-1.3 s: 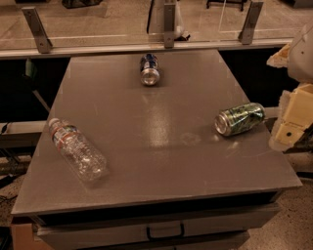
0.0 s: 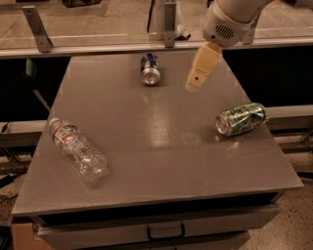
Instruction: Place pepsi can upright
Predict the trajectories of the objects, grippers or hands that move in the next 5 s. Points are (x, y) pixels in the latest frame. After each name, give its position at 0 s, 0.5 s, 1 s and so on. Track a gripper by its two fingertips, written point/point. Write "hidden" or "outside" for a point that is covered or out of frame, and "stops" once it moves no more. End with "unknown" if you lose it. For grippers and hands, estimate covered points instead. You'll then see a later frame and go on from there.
blue Pepsi can: (150, 70) (150, 70) (150, 70) (150, 70) (150, 70) (153, 69) (152, 62) (148, 51) (139, 40) stops
robot gripper with yellow fingers: (190, 89)/(200, 55) (159, 74)/(176, 47) (138, 68)/(171, 46) (126, 67)/(174, 51) (130, 68)/(173, 60) (139, 68)/(167, 62) (139, 59)/(159, 53) (135, 46)/(150, 39) (126, 36)/(137, 28) stops

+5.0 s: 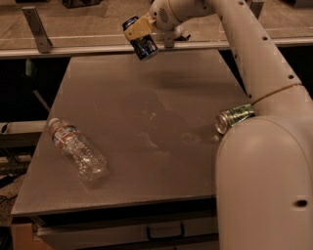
blue Pepsi can: (140, 38) (146, 38) (144, 49) (139, 61) (137, 64) (135, 66) (138, 69) (143, 71) stops
robot gripper with yellow fingers: (126, 37)/(137, 27) (132, 36)/(142, 26) (131, 46)/(141, 36) (126, 59)/(137, 46) (125, 63)/(135, 48) (124, 67)/(134, 49) (127, 71)/(137, 52) (133, 72)/(144, 53) (134, 72)/(147, 54) (141, 78)/(161, 48) (160, 73)/(190, 29)

